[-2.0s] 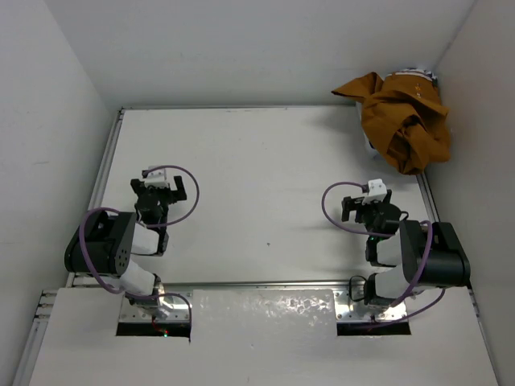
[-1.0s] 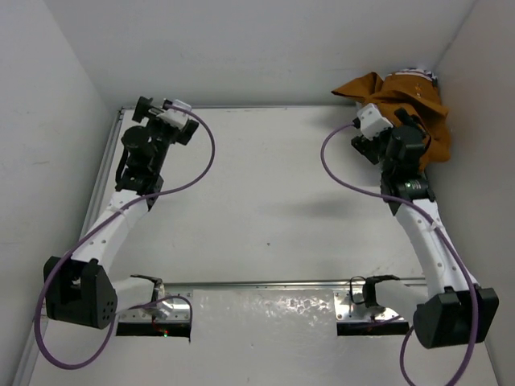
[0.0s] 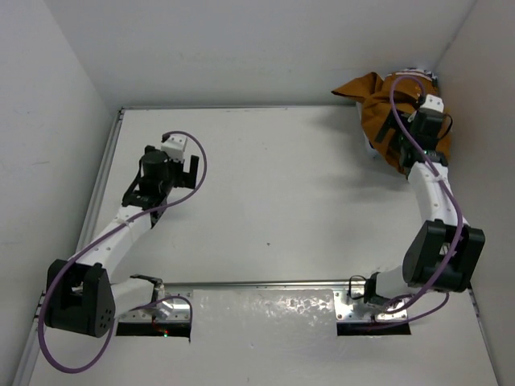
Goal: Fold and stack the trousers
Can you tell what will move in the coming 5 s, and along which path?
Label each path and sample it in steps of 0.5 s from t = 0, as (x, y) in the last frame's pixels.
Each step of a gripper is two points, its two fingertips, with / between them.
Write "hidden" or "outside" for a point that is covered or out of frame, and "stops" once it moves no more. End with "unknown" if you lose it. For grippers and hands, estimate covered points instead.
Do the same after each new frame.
brown trousers: (402, 120) (401, 120) (353, 84) (236, 111) (226, 140) (240, 151) (238, 155) (247, 166) (242, 175) (236, 184) (235, 189)
robot's left gripper: (164, 164)/(192, 170) (163, 166)/(191, 172) (161, 162)/(189, 168) (130, 141)/(162, 140) (157, 148)/(184, 156) (141, 172)/(167, 179) (142, 179)/(149, 182) (181, 106)/(181, 106) (211, 117)/(227, 122) (216, 142)/(230, 147) (241, 125)/(254, 132)
robot's right gripper: (381, 131)/(408, 141) (380, 120)/(398, 128) (364, 59)/(364, 59) (243, 62)/(243, 62) (280, 124)/(297, 126) (293, 132)/(312, 131) (290, 153)/(291, 152) (206, 173)/(213, 157) (281, 128)/(300, 128) (254, 204)/(260, 199) (277, 157)/(290, 157)

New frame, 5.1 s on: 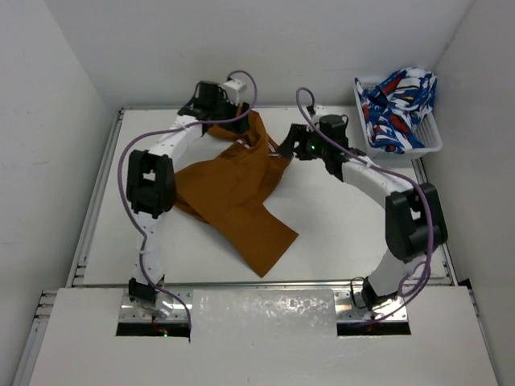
brown trousers: (235, 190) (235, 188) (237, 185) (226, 119) (235, 174) (232, 176) (236, 181) (249, 199) (245, 199) stops
robot's left gripper: (237, 120)/(250, 127) (247, 139)/(262, 156) (255, 152)/(255, 152) (125, 55)/(125, 55) (148, 169)/(152, 170) (128, 161)/(140, 163) (140, 192)/(152, 194) (172, 209)/(180, 217) (100, 161)/(119, 156) (94, 181)/(115, 173) (112, 169)/(112, 169)
robot's right gripper: (276, 150)/(291, 150) (277, 158)/(295, 162) (285, 163)/(285, 163) (322, 125)/(322, 125) (327, 178)/(344, 182) (317, 126)/(332, 127) (314, 198)/(322, 199) (361, 215)/(370, 218) (329, 156)/(348, 159) (330, 175)/(351, 178) (331, 185)/(337, 187)

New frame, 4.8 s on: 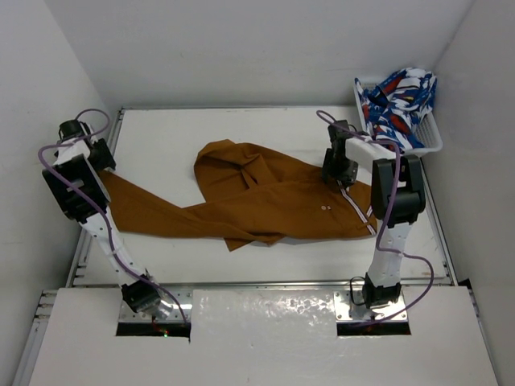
brown trousers: (245, 199) (245, 193) (258, 183) (275, 181) (274, 184) (274, 185) (283, 180) (277, 185) (275, 185) (275, 186) (269, 173)
robot's left gripper: (103, 175)/(114, 170) (113, 168)/(113, 168) (91, 120)/(91, 120) (118, 172)/(132, 167) (130, 154)/(149, 148) (137, 158)/(137, 158) (112, 121)/(112, 121) (117, 241)/(121, 241) (84, 216)/(104, 216) (107, 219)/(109, 219) (94, 158)/(94, 158)
robot's right gripper: (328, 183)/(343, 186) (334, 177)/(334, 177) (367, 117)/(367, 117) (403, 128)/(403, 128) (384, 141)/(384, 141) (379, 142)/(379, 142) (380, 139)/(380, 139) (382, 141)/(382, 141) (380, 139)/(380, 139) (380, 139)/(380, 139) (389, 104)/(389, 104)

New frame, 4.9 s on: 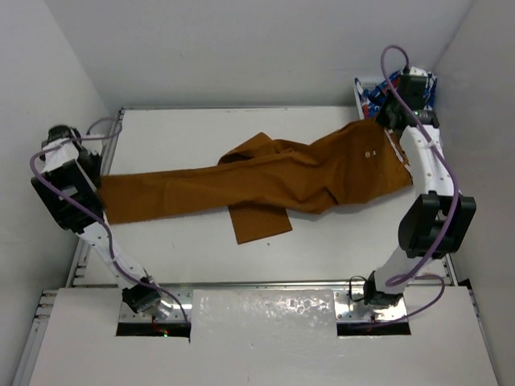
brown trousers: (272, 179) (259, 157) (278, 185) (283, 192) (277, 182) (285, 204) (278, 207) (278, 208) (276, 208) (274, 208) (241, 196)
robot's left gripper: (100, 185)/(101, 185) (84, 154)/(85, 154) (97, 231)/(98, 232) (79, 200)/(80, 200) (78, 154)/(79, 155) (91, 245)/(95, 246) (47, 228)/(58, 231) (157, 153)/(171, 162) (223, 149)/(240, 157) (237, 153)/(237, 153) (169, 96)/(169, 96)
robot's right gripper: (383, 116)/(383, 116) (429, 160)/(429, 160) (421, 245)/(421, 245) (424, 221)/(424, 221) (435, 165)/(435, 165) (422, 242)/(427, 260) (463, 210)/(471, 235) (441, 185)/(446, 191) (414, 197)/(421, 203) (394, 216)/(400, 222) (360, 206)/(367, 208)

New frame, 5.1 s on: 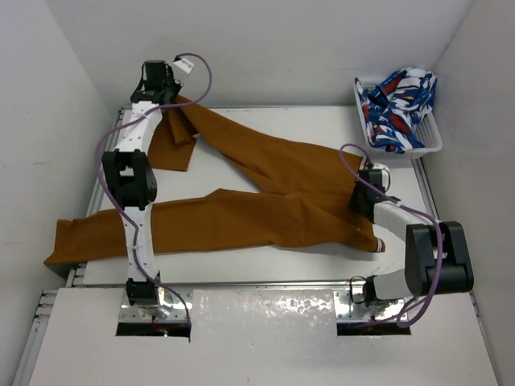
brown trousers: (235, 194) (233, 194) (233, 194) (233, 195) (233, 195) (235, 196) (242, 203) (247, 215) stops
robot's left gripper: (168, 94)/(169, 94) (138, 118)/(162, 124) (115, 143)/(140, 144) (115, 199)/(140, 201) (106, 199)/(131, 200) (107, 216)/(132, 218) (105, 230)/(130, 234) (109, 251)/(133, 256) (105, 193)/(128, 195) (134, 165)/(154, 165) (139, 177)/(155, 177)
robot's right gripper: (355, 205)/(362, 207) (360, 183)/(375, 186) (377, 207)/(394, 222) (357, 231)/(370, 252) (366, 221)/(382, 242) (355, 238)/(366, 256) (392, 210)/(392, 210) (409, 230)/(422, 245) (357, 142)/(369, 144) (333, 151)/(343, 152) (331, 158)/(342, 159)

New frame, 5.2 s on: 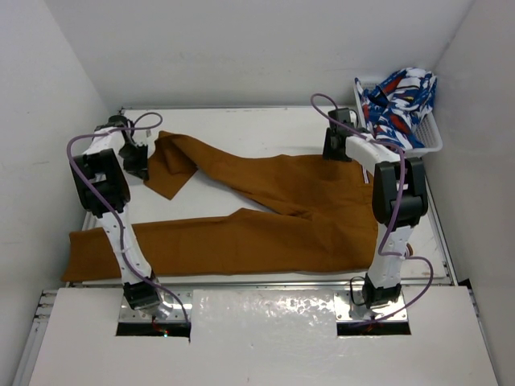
brown trousers: (245, 218) (241, 218) (236, 219) (235, 219) (235, 219) (234, 222) (233, 224) (233, 224) (239, 213) (250, 197) (257, 183)
robot's left gripper: (149, 179)/(149, 179) (92, 164)/(92, 164) (76, 164)/(77, 164) (77, 164)/(77, 164) (80, 171)/(81, 171) (75, 167)/(76, 167) (74, 164)/(74, 164) (74, 164)/(74, 164) (73, 164)/(74, 164) (75, 116)/(76, 116) (95, 81)/(95, 81)
robot's right gripper: (330, 157)/(342, 159) (332, 172)/(342, 173) (316, 174)/(325, 173) (336, 151)/(356, 152) (336, 160)/(345, 162) (327, 169)/(327, 169) (317, 167)/(336, 171) (326, 168)/(348, 174) (341, 175)/(341, 175) (396, 145)/(396, 145) (425, 134)/(425, 134)

